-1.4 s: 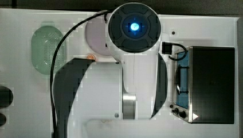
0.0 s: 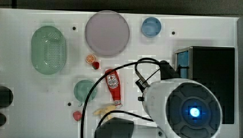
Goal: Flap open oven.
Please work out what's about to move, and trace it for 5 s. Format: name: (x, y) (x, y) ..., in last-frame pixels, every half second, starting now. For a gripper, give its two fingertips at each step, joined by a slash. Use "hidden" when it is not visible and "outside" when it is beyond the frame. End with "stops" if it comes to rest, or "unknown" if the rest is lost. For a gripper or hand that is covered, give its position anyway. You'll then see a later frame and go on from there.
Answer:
blue oven door with black handle: (182, 79) (182, 79) (182, 79) (182, 79) (182, 79) (181, 79) (175, 79) (168, 79) (162, 78) stops
gripper: (152, 99)/(147, 93) (177, 90)/(170, 86) (194, 86)/(187, 84) (194, 86)/(187, 85) (189, 85)/(183, 84) (188, 84)/(182, 84) (177, 80)/(171, 81) (160, 80)/(155, 80) (149, 81)/(144, 82) (146, 80)/(142, 80) (140, 70)/(135, 68)

